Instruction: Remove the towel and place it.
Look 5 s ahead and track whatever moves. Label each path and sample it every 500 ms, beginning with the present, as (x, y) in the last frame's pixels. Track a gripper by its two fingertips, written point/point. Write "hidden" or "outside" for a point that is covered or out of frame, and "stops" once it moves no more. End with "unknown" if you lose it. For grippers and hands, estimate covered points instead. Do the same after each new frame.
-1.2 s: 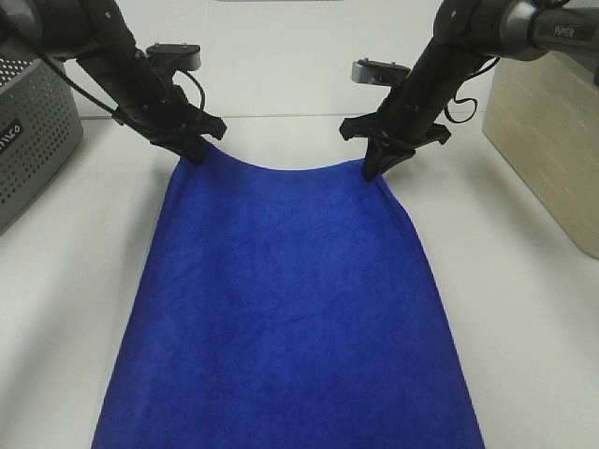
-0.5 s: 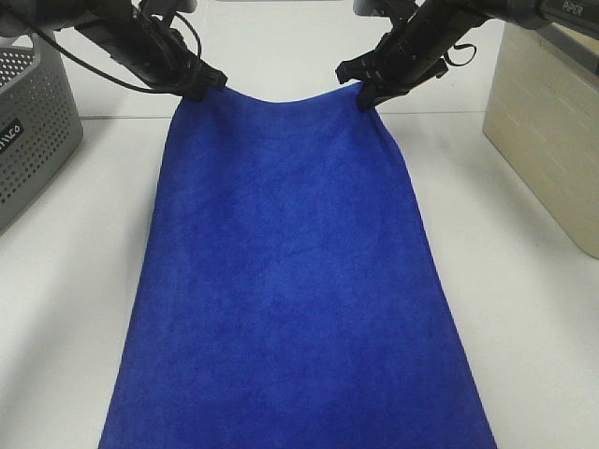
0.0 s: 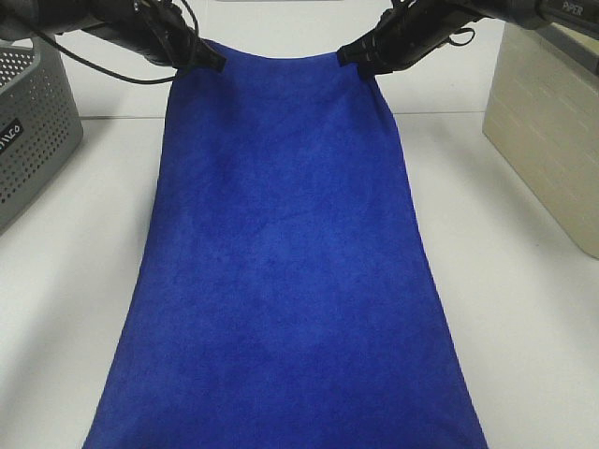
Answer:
blue towel: (285, 274) (289, 275) (290, 279) (291, 283) (291, 287) (291, 292) (291, 296) stops
left gripper: (219, 71)/(225, 64) (222, 90)/(227, 83) (223, 104)/(229, 98) (224, 117)/(230, 110) (223, 125)/(230, 118) (216, 121)/(228, 114) (210, 118)/(226, 111) outside outside outside outside
right gripper: (357, 71)/(363, 78) (341, 70)/(346, 78) (335, 76)/(339, 85) (334, 86)/(338, 95) (335, 93)/(339, 100) (340, 92)/(349, 95) (345, 91)/(358, 89) outside outside outside outside

